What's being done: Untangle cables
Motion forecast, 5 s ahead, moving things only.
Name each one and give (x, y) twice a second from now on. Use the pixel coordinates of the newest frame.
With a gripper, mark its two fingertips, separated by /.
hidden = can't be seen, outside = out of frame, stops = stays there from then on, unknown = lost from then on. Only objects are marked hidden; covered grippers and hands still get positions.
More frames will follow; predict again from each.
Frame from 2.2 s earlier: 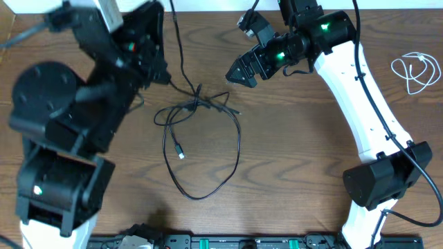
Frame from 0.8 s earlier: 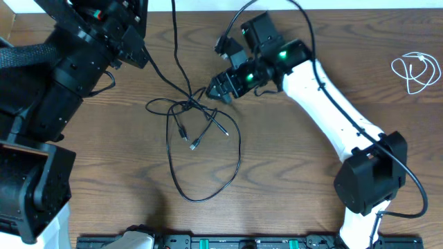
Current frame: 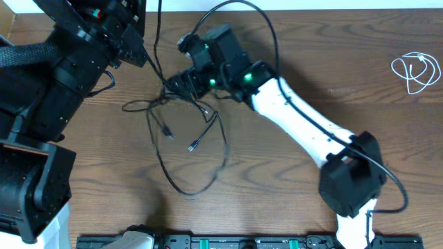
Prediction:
long black cable: (155, 83) (177, 77) (175, 83) (166, 80) (188, 62) (206, 50) (158, 70) (128, 91) (136, 99) (142, 104) (143, 105)
short black cable: (189, 142) (207, 145) (204, 146) (204, 134) (261, 100) (317, 71) (350, 87) (333, 110) (318, 115) (305, 120) (296, 126)
robot's left gripper: outside outside outside outside outside (58, 10)/(59, 9) (18, 34)/(20, 33) (42, 31)/(44, 30) (99, 52)/(100, 51) (95, 95)/(96, 94) (95, 96)/(97, 95)
robot's right gripper: (170, 84)/(188, 72) (220, 78)/(223, 77) (214, 101)/(221, 98) (200, 125)/(207, 118) (253, 94)/(253, 94) (366, 32)/(366, 32) outside (420, 28)/(420, 28) (331, 59)/(331, 59) (274, 86)/(280, 84) (265, 111)/(275, 106)

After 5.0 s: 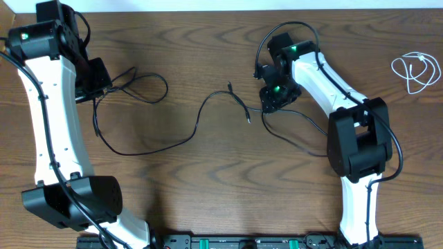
short black cable: (296, 126) (292, 133) (289, 137) (290, 137) (291, 136) (289, 137) (273, 133) (360, 116) (425, 104) (428, 104) (432, 104)
robot's left gripper: (95, 96)/(97, 96) (95, 94)/(96, 93) (94, 92)/(96, 92) (96, 91)/(97, 91) (104, 87)/(106, 87) (111, 83)/(112, 82) stops
robot's right gripper: (265, 110)/(275, 105) (260, 113)/(270, 107) (255, 107)/(269, 98) (266, 106)/(273, 87) (271, 112)/(276, 94) (271, 108)/(272, 104) (278, 103)/(278, 103) (379, 19)/(379, 19) outside outside outside

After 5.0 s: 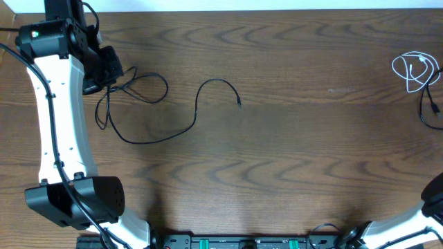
long black cable: (144, 103) (154, 104) (183, 97) (231, 90) (242, 117) (234, 126) (234, 126) (234, 125) (239, 123) (248, 136) (256, 148)
robot's left gripper: (111, 81)/(112, 80) (128, 77)/(130, 77) (198, 60)/(199, 59) (247, 39)/(248, 39) (194, 82)/(220, 82) (128, 73)/(156, 65) (124, 74)/(153, 65) stops
robot's right gripper: outside (413, 30)/outside (395, 36)/(429, 50) (392, 37)/(426, 50) (349, 39)/(382, 46) (255, 57)/(282, 58) (220, 72)/(249, 79) (224, 75)/(243, 79) (234, 80)/(236, 81) (269, 90)/(271, 90) (275, 130)/(287, 129)

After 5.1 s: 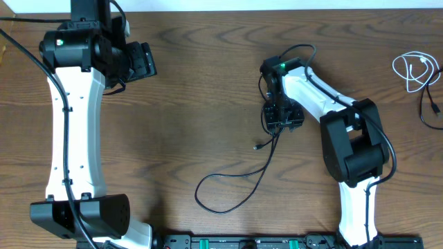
long black cable: (258, 151) (256, 152) (293, 94) (403, 34) (410, 55) (404, 63) (398, 70) (395, 75) stops
robot's right gripper: (273, 131)/(289, 129) (273, 125)/(273, 125) (320, 20)/(320, 20) outside outside outside (322, 36)/(361, 38) (322, 56)/(364, 55) (322, 60)/(365, 59) (321, 46)/(365, 42) (322, 102)/(364, 92)

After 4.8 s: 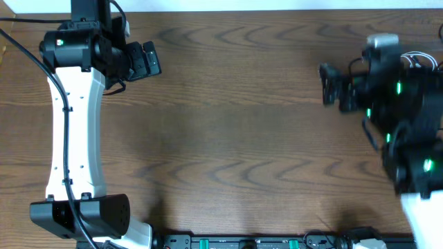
robot's left gripper: (121, 77)/(157, 66) (121, 77)/(157, 66) (121, 77)/(157, 66) (121, 77)/(157, 66) (121, 77)/(157, 66) (118, 77)/(155, 65) (106, 119)/(146, 108) (111, 118)/(149, 113) (119, 138)/(153, 133) (123, 144)/(156, 138) (123, 144)/(156, 138)
robot's right gripper: (321, 72)/(365, 64) (317, 132)/(356, 123) (312, 145)/(349, 136) stops

